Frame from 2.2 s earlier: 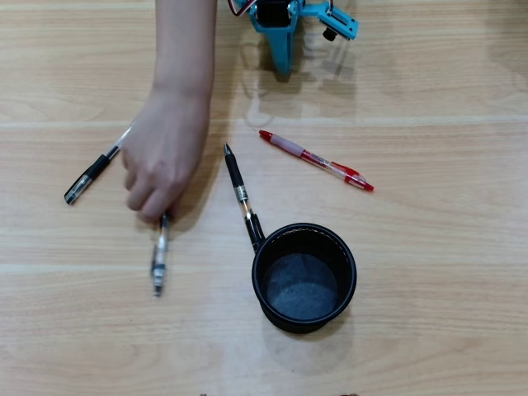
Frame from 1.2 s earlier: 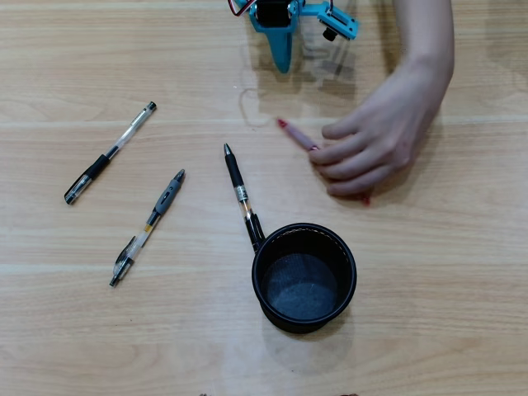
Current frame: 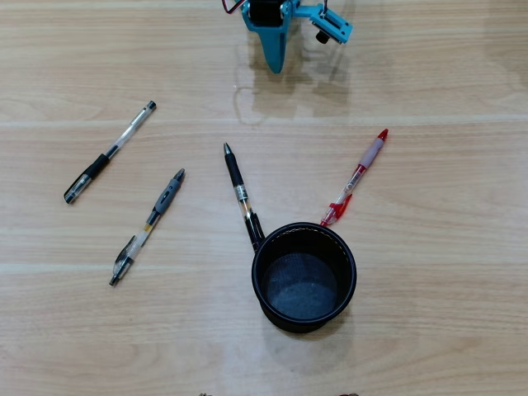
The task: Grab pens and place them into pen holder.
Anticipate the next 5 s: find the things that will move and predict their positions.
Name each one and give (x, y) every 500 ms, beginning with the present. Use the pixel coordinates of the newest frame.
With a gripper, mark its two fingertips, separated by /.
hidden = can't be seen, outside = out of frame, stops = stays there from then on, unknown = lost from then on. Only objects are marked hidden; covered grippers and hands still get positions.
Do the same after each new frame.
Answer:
clear pen with black cap: (110, 153) (110, 153) (110, 153) (114, 156) (136, 171) (157, 185) (210, 224) (285, 280) (314, 300) (314, 296) (314, 292)
gripper: (277, 73)/(277, 73) (272, 73)/(268, 75) (164, 112)/(133, 111) (131, 165)/(101, 160) (123, 155)/(113, 152) (56, 151)/(50, 149) (309, 228)/(303, 228) (336, 293)/(330, 294) (314, 262)/(293, 265) (203, 115)/(185, 114) (177, 217)/(151, 217)

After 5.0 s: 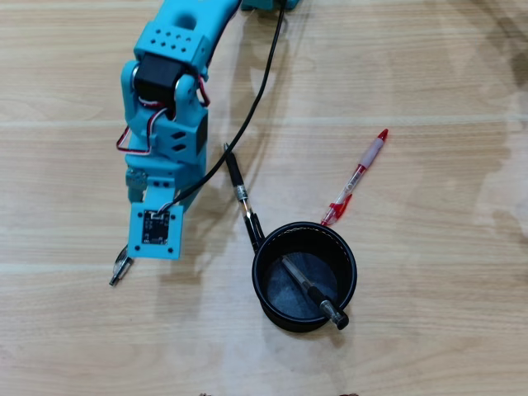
clear pen with black cap: (314, 292) (314, 292) (314, 292) (314, 292) (314, 292) (313, 293) (309, 295) (309, 297) (304, 299) (298, 300) (292, 301)
pen with grey grip: (147, 228) (147, 228) (108, 192) (297, 222) (311, 271) (281, 269) (278, 273) (278, 275) (279, 277) (280, 280) (281, 282)
black retractable pen: (244, 201) (244, 201) (244, 201) (244, 201) (244, 201) (244, 201) (244, 202) (243, 203) (263, 226) (288, 256) (313, 285)
gripper: (177, 217)/(151, 217) (167, 230)/(150, 227) (116, 194)/(110, 193) (294, 220)/(287, 220) (328, 295)/(317, 297) (287, 256)/(273, 257) (251, 162)/(234, 176) (250, 197)/(235, 211) (197, 181)/(192, 182) (303, 246)/(295, 246) (326, 268)/(311, 270)

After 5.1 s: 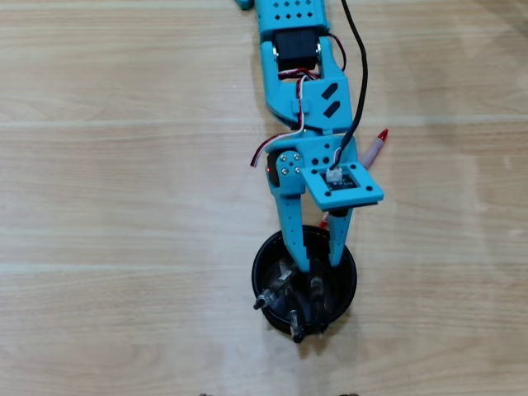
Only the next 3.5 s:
black retractable pen: (318, 291) (316, 294) (314, 297) (313, 299) (313, 299) (312, 299) (310, 299) (307, 299)
red pen: (354, 178) (354, 178) (354, 178) (355, 182) (359, 189) (365, 209) (349, 251) (332, 293)
gripper: (328, 267)/(312, 269) (333, 119)/(306, 124) (388, 133)/(365, 130) (370, 179)/(348, 176) (363, 174)/(359, 173) (333, 211)/(326, 211) (314, 292)/(304, 293) (296, 189)/(284, 192)

